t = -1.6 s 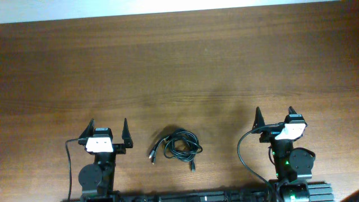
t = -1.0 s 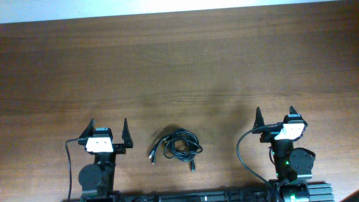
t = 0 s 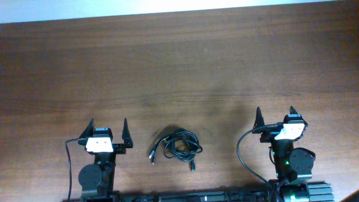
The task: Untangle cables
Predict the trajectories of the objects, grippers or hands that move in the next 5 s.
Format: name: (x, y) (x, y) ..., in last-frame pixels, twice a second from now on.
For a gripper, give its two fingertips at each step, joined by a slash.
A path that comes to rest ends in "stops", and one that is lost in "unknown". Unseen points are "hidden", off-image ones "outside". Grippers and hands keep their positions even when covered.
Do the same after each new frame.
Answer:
black tangled cable bundle: (179, 146) (179, 146) (179, 146) (179, 146) (179, 146) (179, 146) (180, 146) (180, 146) (186, 140) (204, 112) (212, 100)
robot's left gripper: (94, 119)/(124, 119) (94, 119)/(124, 119) (94, 119)/(124, 119) (94, 121)/(124, 121) (113, 104)/(141, 113) (162, 116)/(182, 132) (166, 143)/(191, 151) (165, 145)/(185, 146) (176, 144)/(177, 144) (198, 98)/(199, 99) (206, 82)/(206, 84)
robot's right gripper: (260, 108)/(290, 108) (260, 108)/(290, 108) (260, 108)/(290, 108) (260, 108)/(290, 108) (260, 108)/(291, 108) (260, 108)/(291, 108) (260, 108)/(291, 108) (260, 108)/(291, 108) (260, 108)/(291, 108) (260, 108)/(291, 108) (251, 111)/(280, 105)

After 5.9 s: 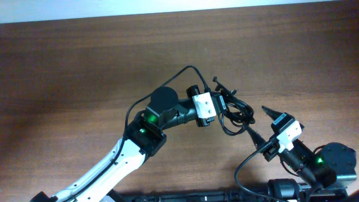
black tangled cable bundle: (234, 111) (236, 110) (231, 90) (237, 109) (238, 106) (234, 92) (239, 108) (239, 111) (239, 112) (239, 113) (235, 108)
robot's left gripper: (231, 96)/(231, 97) (230, 97)/(231, 98) (216, 83)/(217, 84) (228, 97)/(229, 99) (228, 94)/(229, 95) (216, 88)/(217, 89) (225, 97)/(226, 98) (231, 100)/(231, 102) (224, 98)/(225, 99) (231, 101)/(232, 102) (226, 98)/(227, 99)
robot's right gripper: (245, 123)/(261, 108) (256, 112)/(256, 112) (268, 105)/(275, 103) (251, 114)/(274, 101) (262, 107)/(262, 107) (278, 101)/(282, 101) (247, 117)/(270, 101) (257, 109)/(258, 109) (256, 108)/(256, 108) (252, 113)/(263, 105) (258, 108)/(258, 108)

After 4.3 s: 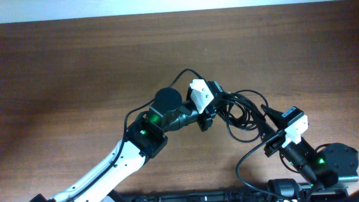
black tangled cable bundle: (240, 113) (238, 113) (227, 97) (229, 103) (234, 112) (234, 106) (234, 97) (237, 89) (247, 120) (236, 108) (224, 96)
robot's left gripper: (230, 99)/(231, 100) (228, 100)/(228, 101) (208, 83)/(209, 84) (209, 84)/(210, 85) (226, 103)/(226, 105) (217, 97)/(218, 97) (213, 91)/(214, 92) (217, 83)/(218, 84) (234, 115)/(235, 116) (212, 91)/(213, 92) (211, 87)/(212, 88)
robot's right gripper: (253, 112)/(262, 105) (256, 109)/(259, 107) (258, 108)/(258, 108) (239, 124)/(267, 101) (252, 113)/(252, 113) (252, 110)/(252, 110) (277, 104)/(277, 104) (262, 104)/(287, 98) (269, 104)/(293, 104) (276, 100)/(307, 105) (246, 114)/(276, 95)

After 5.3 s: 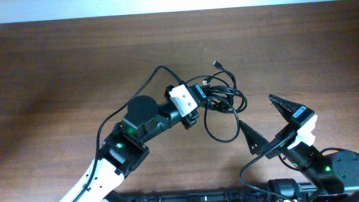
black tangled cable bundle: (222, 99) (226, 98) (219, 110) (229, 115) (240, 121) (231, 104) (234, 107) (227, 98) (225, 96) (224, 97) (224, 103)
robot's left gripper: (211, 88)/(211, 90) (212, 88)/(213, 89) (198, 101)/(199, 102) (213, 100)/(214, 101) (228, 113)/(228, 115) (216, 93)/(217, 94) (221, 96)/(221, 97) (221, 96)/(222, 97) (209, 94)/(210, 95) (213, 91)/(214, 92) (210, 98)/(211, 99)
robot's right gripper: (241, 120)/(269, 96) (251, 112)/(259, 106) (257, 109)/(257, 109) (236, 128)/(263, 102) (239, 128)/(250, 113) (248, 117)/(263, 105) (255, 111)/(277, 100) (248, 114)/(280, 97) (262, 108)/(295, 102) (249, 115)/(280, 101) (266, 108)/(299, 105)

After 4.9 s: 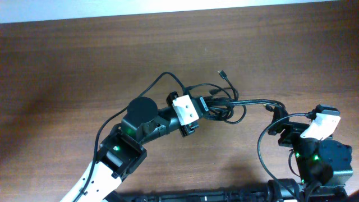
black tangled cable bundle: (227, 103) (213, 104) (240, 125) (250, 117) (245, 121) (243, 123) (245, 124) (246, 122) (227, 85) (227, 73) (234, 70)
robot's left gripper: (213, 100)/(214, 101) (204, 96)/(205, 97) (239, 117)/(240, 123) (195, 74)/(211, 92) (224, 99)/(227, 126) (225, 99)/(226, 134) (236, 116)/(236, 129) (238, 117)/(238, 128) (223, 92)/(223, 94) (205, 80)/(206, 81) (213, 74)/(213, 75)
robot's right gripper: (279, 106)/(312, 111) (237, 128)/(264, 102) (242, 124)/(243, 123) (252, 111)/(253, 109) (254, 113)/(255, 112) (254, 112)/(256, 111) (255, 115)/(256, 113) (259, 112)/(261, 111) (242, 125)/(267, 96) (239, 126)/(258, 105) (249, 113)/(273, 94)

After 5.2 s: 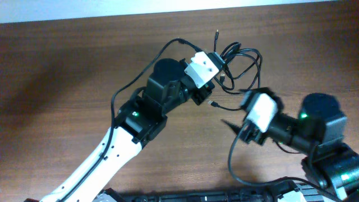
black tangled cable bundle: (237, 68) (221, 68) (205, 67) (221, 99) (225, 88) (222, 88) (209, 73) (206, 93) (214, 119) (223, 123) (223, 118)
robot's left gripper: (218, 66)/(219, 67) (223, 75)/(224, 76) (197, 72)/(198, 73) (219, 110)/(219, 111) (196, 76)/(196, 77) (197, 83)/(198, 84) (169, 67)/(169, 67) (153, 74)/(154, 74) (196, 111)/(196, 112) (206, 111)/(206, 111) (202, 97)/(203, 99)
robot's right gripper: (224, 118)/(240, 91) (232, 95)/(242, 82) (240, 86)/(240, 86) (244, 74)/(265, 62) (253, 89)/(282, 79) (229, 93)/(260, 76) (248, 86)/(282, 77) (223, 108)/(248, 83) (223, 114)/(243, 85) (227, 109)/(227, 108) (241, 95)/(241, 95)

